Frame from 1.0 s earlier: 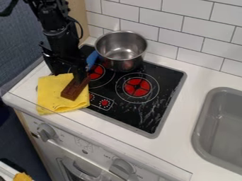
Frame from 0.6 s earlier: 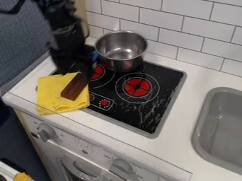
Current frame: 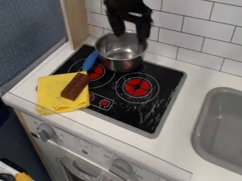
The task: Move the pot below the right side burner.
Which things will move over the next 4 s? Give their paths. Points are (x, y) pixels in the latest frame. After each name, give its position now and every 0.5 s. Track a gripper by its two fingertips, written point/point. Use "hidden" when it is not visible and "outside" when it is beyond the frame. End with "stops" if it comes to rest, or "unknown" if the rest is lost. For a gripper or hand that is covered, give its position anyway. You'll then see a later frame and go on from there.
steel pot: (121, 51) (125, 49) (123, 49) (124, 65) (126, 80) (128, 96) (130, 103) stops
black robot gripper: (119, 36)/(142, 44) (134, 58)/(150, 68) (137, 62)/(142, 68) (138, 80)/(143, 87) (139, 98)/(145, 106) (140, 116)/(146, 125) (138, 115)/(152, 130) (118, 78)/(145, 94) (110, 69)/(139, 84)

